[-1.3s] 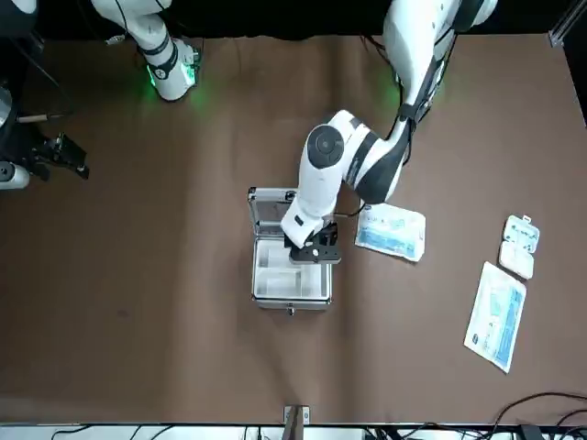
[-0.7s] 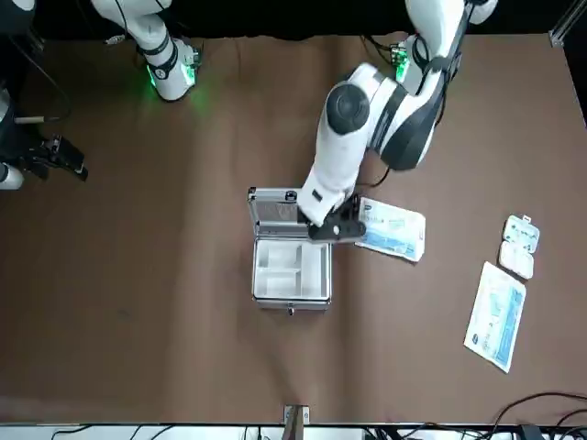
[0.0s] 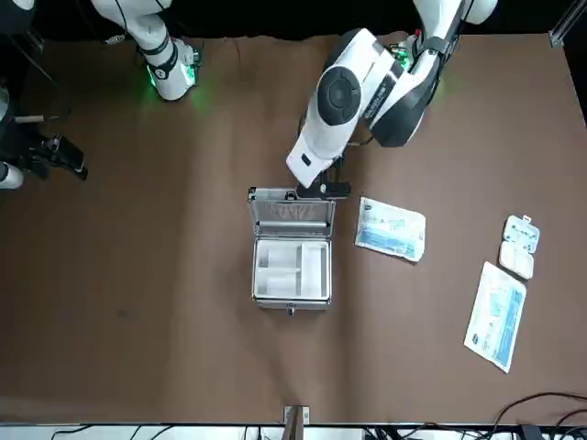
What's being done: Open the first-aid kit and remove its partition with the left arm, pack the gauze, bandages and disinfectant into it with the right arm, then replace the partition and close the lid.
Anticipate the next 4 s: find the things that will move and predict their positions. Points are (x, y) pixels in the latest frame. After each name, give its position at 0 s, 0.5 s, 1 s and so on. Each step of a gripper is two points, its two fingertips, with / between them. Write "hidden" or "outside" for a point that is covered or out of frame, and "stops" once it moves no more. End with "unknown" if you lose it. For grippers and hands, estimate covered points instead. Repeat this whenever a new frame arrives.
silver first-aid kit with hinged lid: (292, 249) (292, 250) (291, 264) (292, 271) stops
left gripper: (84, 179)/(45, 178) (84, 178)/(45, 178) (86, 178)/(45, 176) (89, 176)/(48, 176) (87, 176)/(47, 176) (84, 177)/(45, 176) (61, 170)/(21, 166) stops
right gripper: (305, 193)/(320, 194) (301, 203)/(315, 204) (302, 227)/(316, 227) (313, 232)/(328, 233) (344, 209)/(366, 212) (375, 187)/(405, 191) (458, 178)/(500, 177) (520, 183)/(565, 181) (511, 171)/(554, 172)

